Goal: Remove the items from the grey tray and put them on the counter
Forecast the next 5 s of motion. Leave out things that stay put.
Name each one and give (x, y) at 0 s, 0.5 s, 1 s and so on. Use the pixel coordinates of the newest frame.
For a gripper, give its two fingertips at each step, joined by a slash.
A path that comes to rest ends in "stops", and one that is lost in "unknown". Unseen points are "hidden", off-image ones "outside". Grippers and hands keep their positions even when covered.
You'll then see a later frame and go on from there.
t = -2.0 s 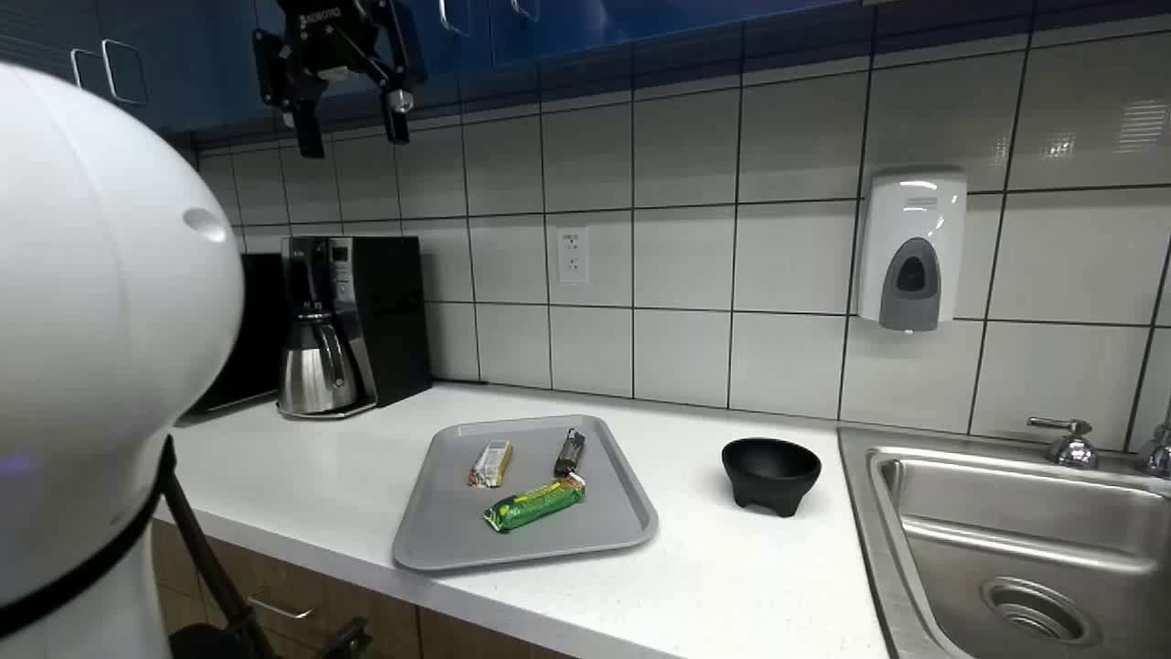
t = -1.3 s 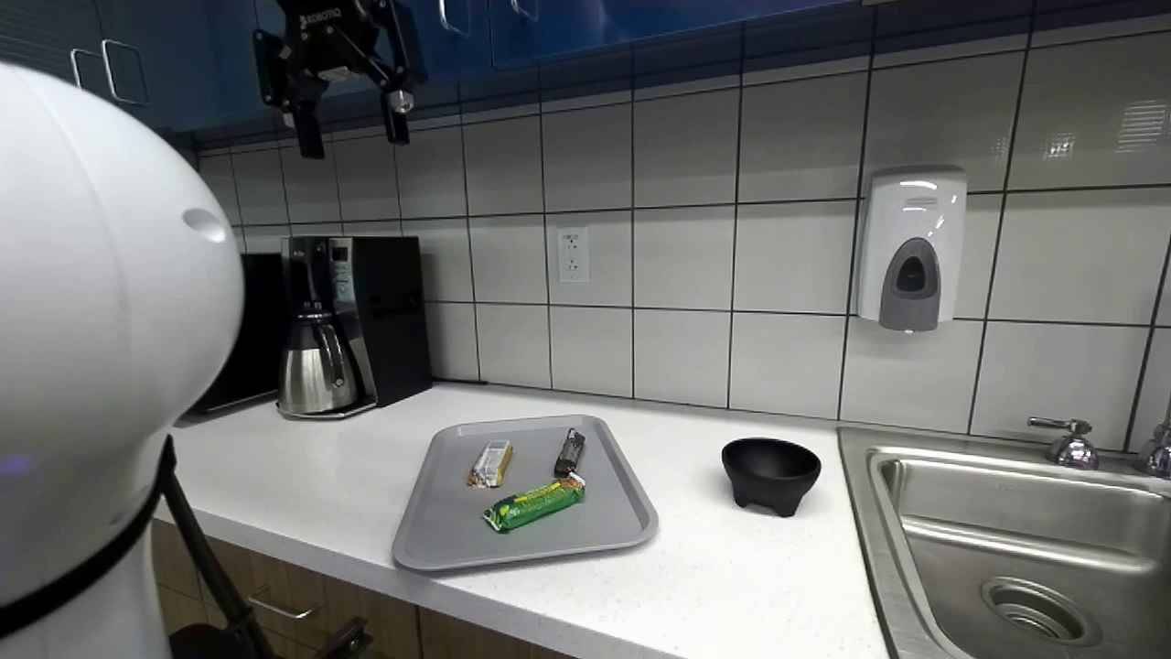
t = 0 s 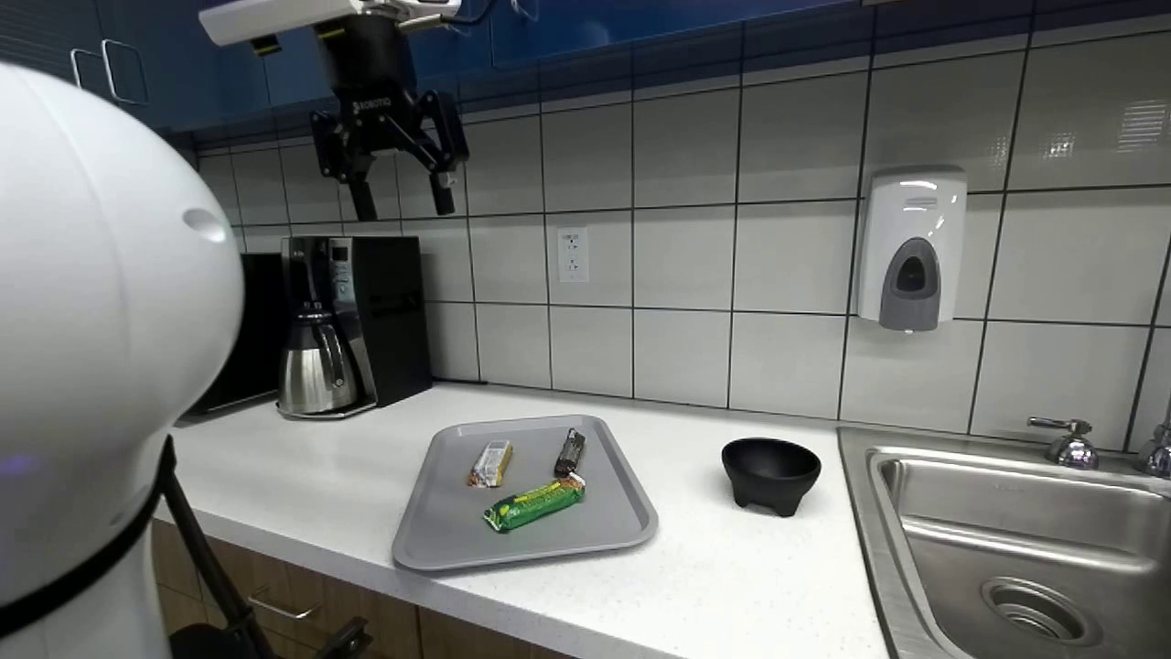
gripper: (448, 212)/(373, 220) (464, 251)/(393, 255) (477, 290)/(409, 292) (486, 321)/(419, 321) (494, 354)/(426, 354) (499, 387)/(434, 386) (505, 408)/(441, 406) (503, 418)/(443, 416) (501, 434)/(442, 433) (506, 449)/(447, 449) (513, 457)/(456, 457)

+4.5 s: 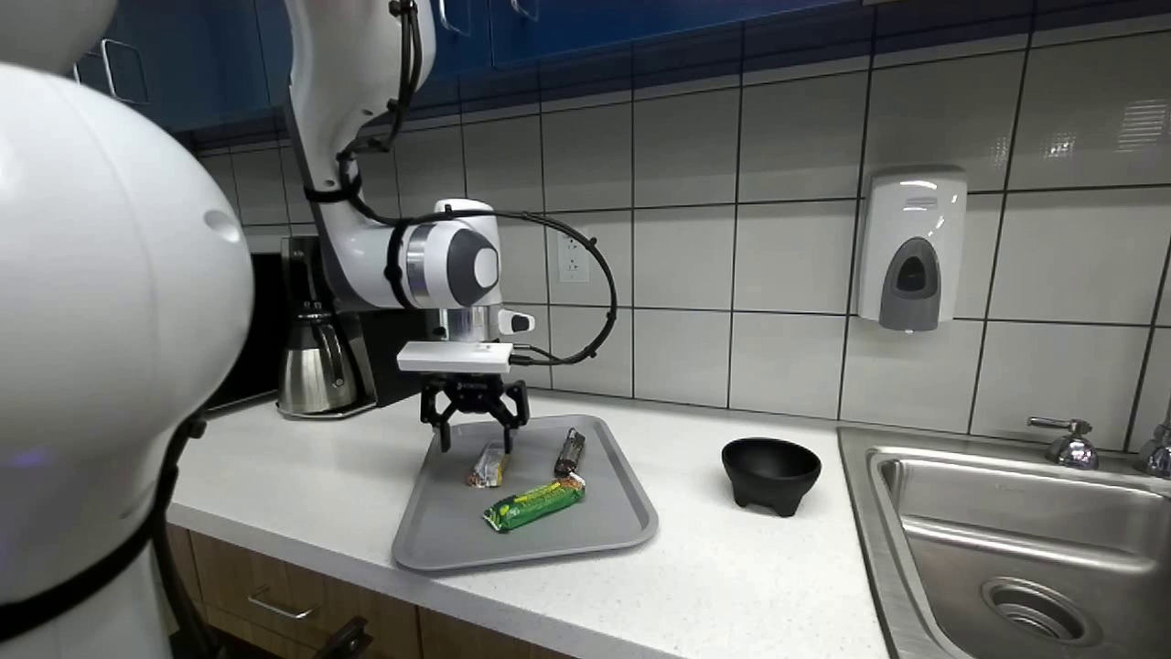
silver and yellow snack bar: (490, 463) (490, 463) (489, 463) (489, 462) (491, 443) (484, 424) (455, 413) (421, 407) (387, 412) (362, 422) (354, 437)
gripper: (506, 450)/(448, 449) (513, 457)/(456, 457) (511, 464)/(468, 463) (504, 465)/(479, 464) (507, 448)/(482, 448) (503, 425)/(478, 425) (473, 413)/(448, 413) (439, 410)/(413, 410) (405, 413)/(379, 414) (380, 423)/(353, 424) (366, 434)/(339, 436)

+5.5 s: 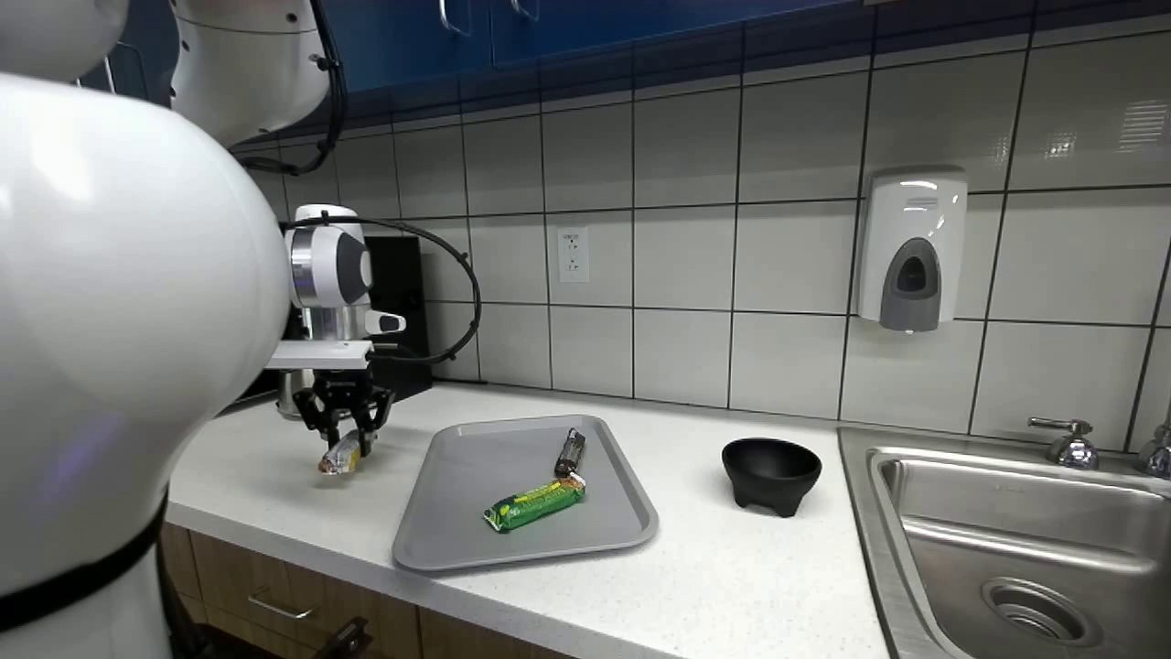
gripper: (365, 451)/(338, 452) (365, 459)/(338, 460) (377, 453)/(326, 454) (384, 437)/(326, 438) (407, 421)/(352, 421) (439, 419)/(386, 419) (466, 417)/(412, 416) (497, 424)/(442, 422) (538, 432)/(483, 430) (569, 446)/(513, 445) (584, 448)/(530, 447)

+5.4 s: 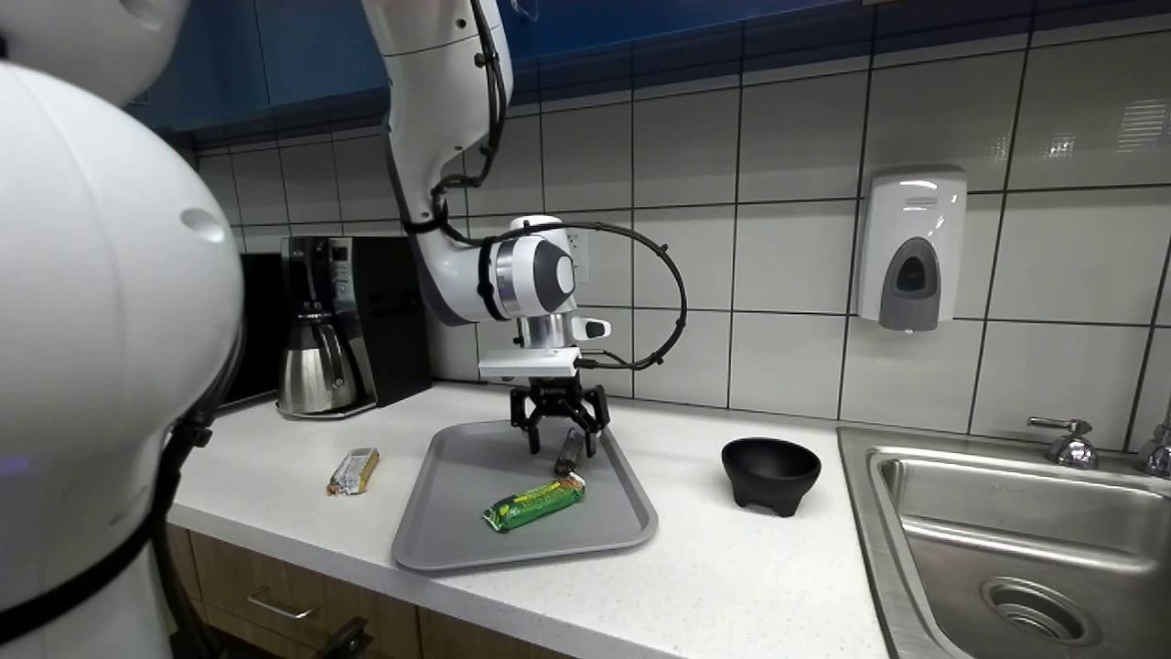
dark brown snack bar: (571, 452) (571, 452) (572, 452) (578, 442) (597, 429) (633, 429) (670, 430) (681, 444) (689, 454) stops
gripper: (590, 454)/(537, 453) (588, 460)/(549, 459) (576, 462)/(564, 462) (578, 450)/(568, 450) (590, 434)/(579, 434) (627, 437)/(616, 436) (672, 439)/(660, 438) (689, 451)/(678, 451) (691, 464)/(680, 463) (707, 445)/(668, 444) (702, 425)/(649, 423)

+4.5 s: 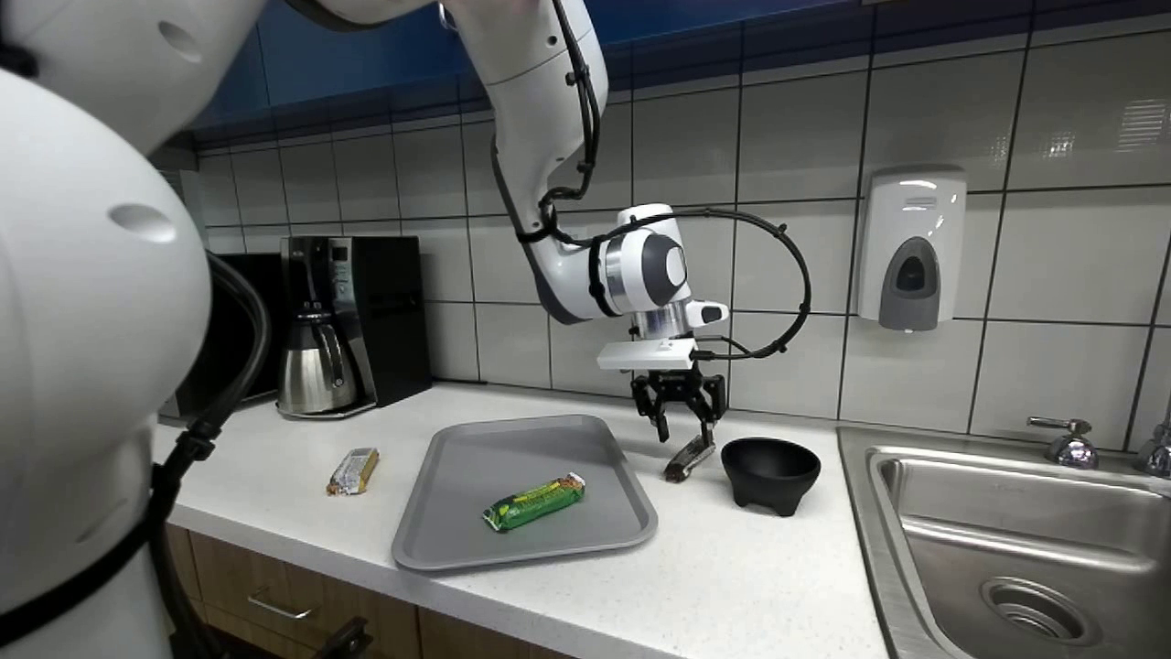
gripper: (708, 443)/(667, 442) (700, 424)/(647, 422) (657, 419)/(606, 416) (621, 419)/(572, 415) (584, 442)/(539, 434) (566, 468)/(523, 458) (558, 488)/(513, 476) (552, 508)/(509, 496) (552, 517)/(510, 503) (546, 518)/(523, 509) (543, 516)/(526, 509)

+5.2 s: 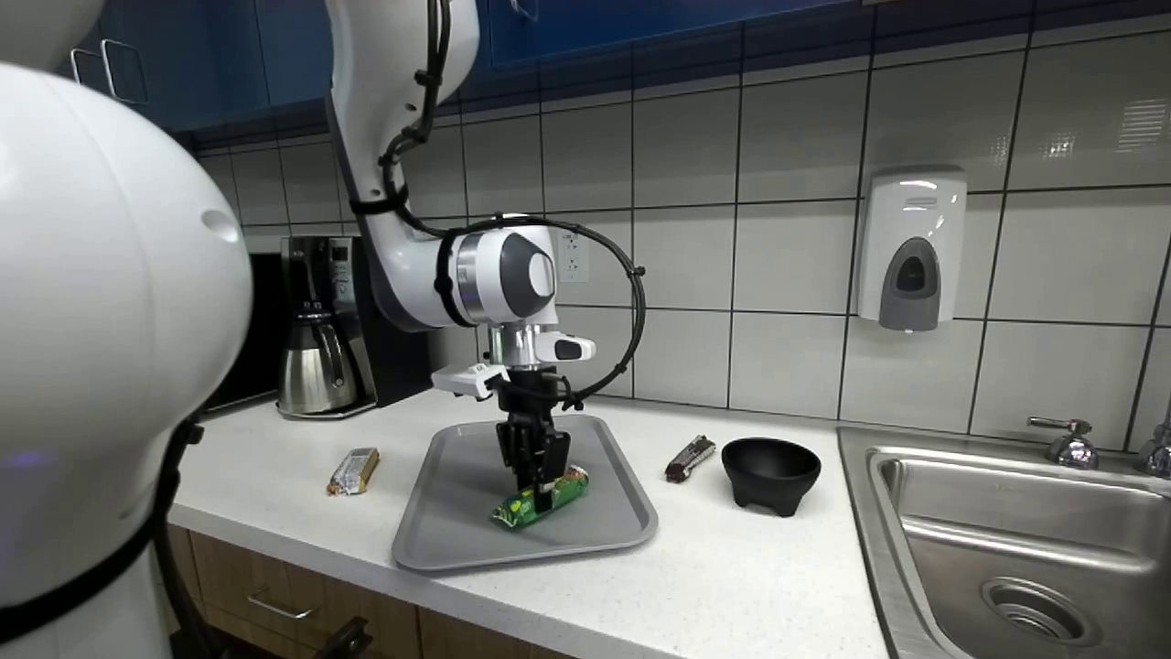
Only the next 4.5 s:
green granola bar: (540, 498) (547, 465) (571, 460) (613, 476) (658, 495) (696, 526) (706, 553) (708, 569) stops
gripper: (544, 509)/(527, 503) (548, 477)/(531, 470) (573, 471)/(556, 463) (608, 486)/(590, 477) (660, 508)/(639, 497) (701, 543)/(677, 529) (715, 568)/(690, 554) (732, 574)/(683, 548) (725, 534)/(667, 508) (681, 489)/(626, 469)

